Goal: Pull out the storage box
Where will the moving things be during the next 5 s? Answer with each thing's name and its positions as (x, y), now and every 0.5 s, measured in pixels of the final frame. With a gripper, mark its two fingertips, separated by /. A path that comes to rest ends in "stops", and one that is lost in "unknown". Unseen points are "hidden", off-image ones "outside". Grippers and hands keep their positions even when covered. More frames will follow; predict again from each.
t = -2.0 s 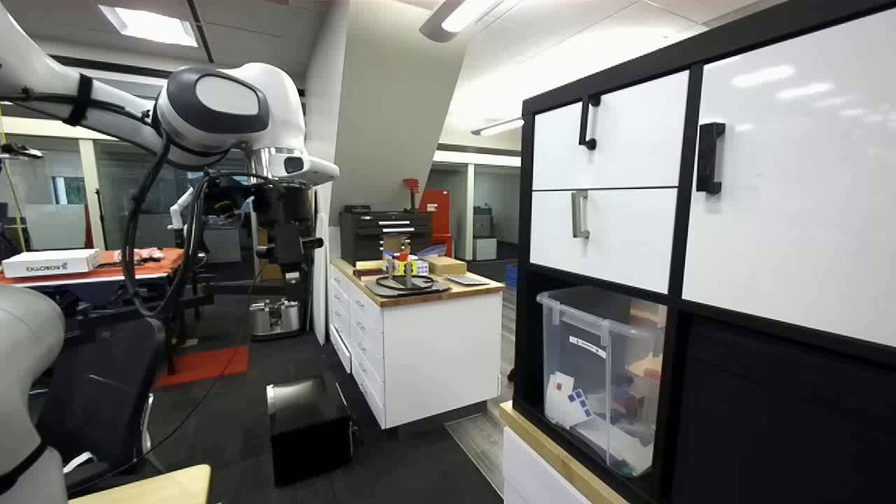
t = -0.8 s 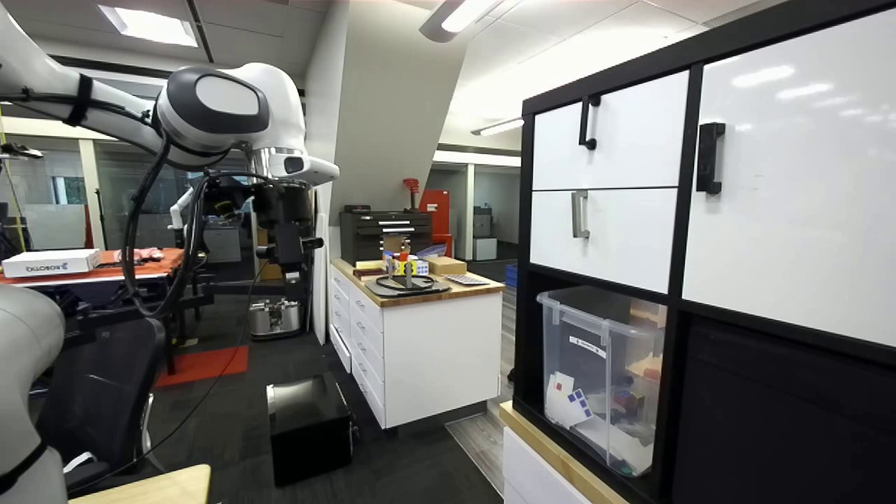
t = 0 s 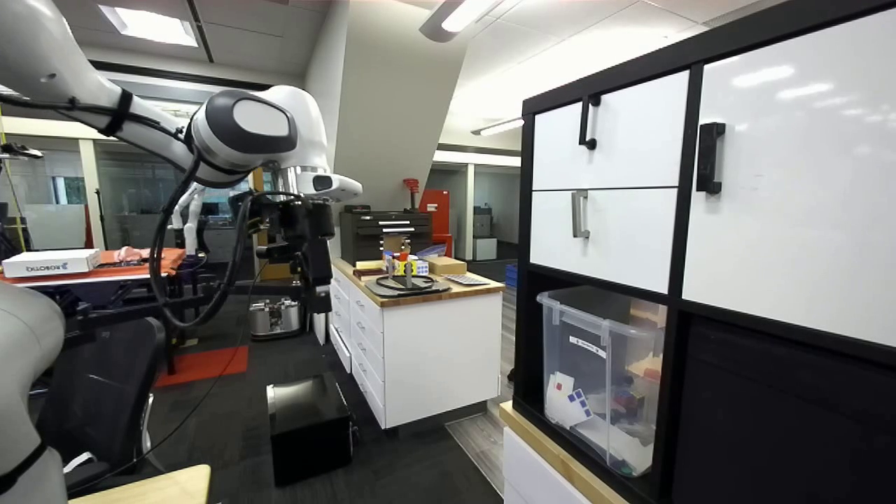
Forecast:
gripper: (326, 311)/(318, 311) (374, 325)/(355, 322) (421, 326)/(391, 325) (445, 321)/(409, 322) (445, 322)/(410, 323) (466, 325)/(429, 326) (488, 326)/(449, 329) (499, 316)/(460, 322) (507, 307)/(469, 317) (521, 300)/(484, 319) (543, 289)/(508, 314)

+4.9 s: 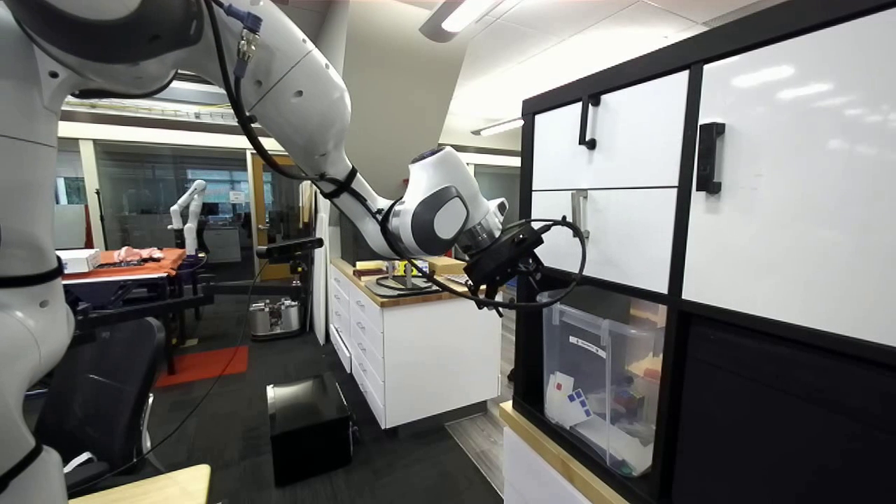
clear plastic storage box: (610, 377) (610, 377) (610, 377) (610, 377) (610, 377) (610, 377) (608, 377) (601, 380) (592, 378) (584, 375) (580, 375)
gripper: (537, 290)/(502, 314) (550, 297)/(517, 324) (555, 299)/(527, 328) (560, 296)/(534, 325) (556, 307)/(530, 335) (555, 310)/(542, 325) (549, 315)/(543, 322) (533, 323)/(529, 328) (515, 321)/(510, 326) (502, 304)/(496, 308) (496, 318)/(491, 322)

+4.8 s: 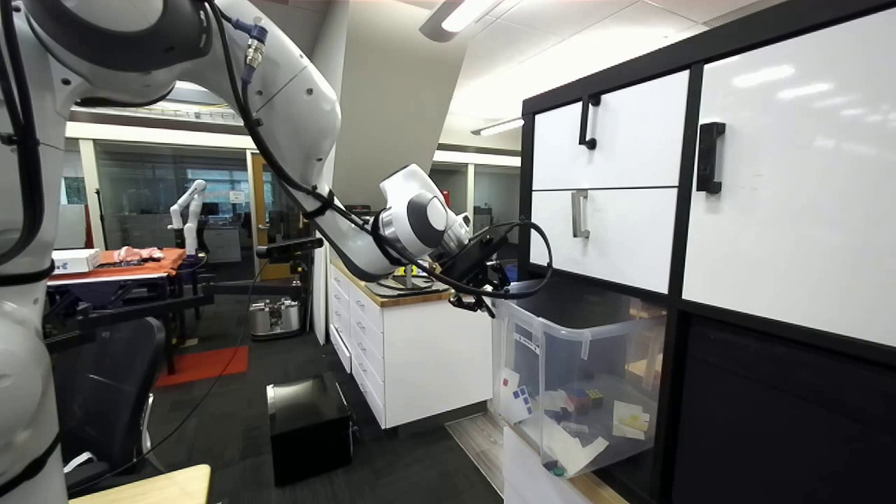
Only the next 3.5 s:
gripper: (498, 310)/(493, 315) (496, 320)/(491, 325) (492, 323)/(487, 328) (481, 325)/(476, 330) (486, 296)/(468, 315) (488, 284)/(457, 314) (469, 283)/(431, 304) (475, 269)/(436, 284)

